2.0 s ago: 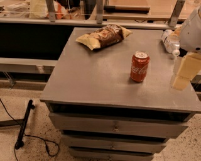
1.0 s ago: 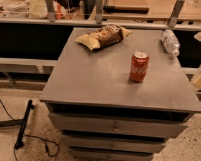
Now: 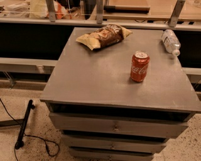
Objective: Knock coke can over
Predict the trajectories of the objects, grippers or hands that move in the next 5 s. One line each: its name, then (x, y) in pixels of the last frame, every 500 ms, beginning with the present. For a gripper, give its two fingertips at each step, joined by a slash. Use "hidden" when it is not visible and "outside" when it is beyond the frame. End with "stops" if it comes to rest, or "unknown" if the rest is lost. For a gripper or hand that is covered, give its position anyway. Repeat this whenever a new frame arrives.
robot gripper: outside outside outside outside (196, 97)/(200, 57) (189, 96)/(198, 56) (176, 93)/(190, 54) (164, 87)/(171, 52) (153, 81)/(161, 50) (142, 75)/(151, 47) (133, 72)/(140, 48)

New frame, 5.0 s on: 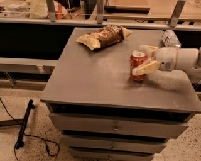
red Coca-Cola can: (139, 66) (135, 63) (134, 62) (134, 60) (136, 59) (140, 56) (145, 57) (151, 55) (153, 51) (148, 53) (141, 58)
robot gripper: (133, 72)/(140, 48) (131, 70)/(138, 47) (130, 68)/(135, 49) (130, 65)/(133, 53) (132, 65)/(135, 53) (136, 62)/(137, 51) (142, 65)/(141, 53) (147, 64)/(146, 51) (149, 61)/(148, 47) (145, 64)/(144, 50) (140, 70)/(136, 55)

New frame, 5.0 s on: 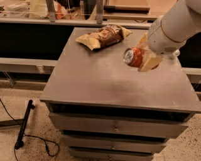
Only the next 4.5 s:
red Coca-Cola can: (141, 58) (132, 67) (129, 73) (129, 76) (130, 72) (130, 68) (129, 65) (123, 68) (121, 69) (122, 70)
robot gripper: (140, 70)/(136, 55) (134, 79)/(126, 64) (133, 85)/(122, 69) (133, 86)/(121, 71) (134, 82)/(122, 67) (134, 77)/(123, 63) (133, 75)/(122, 60) (137, 77)/(117, 53) (142, 77)/(118, 48) (148, 75)/(123, 43)

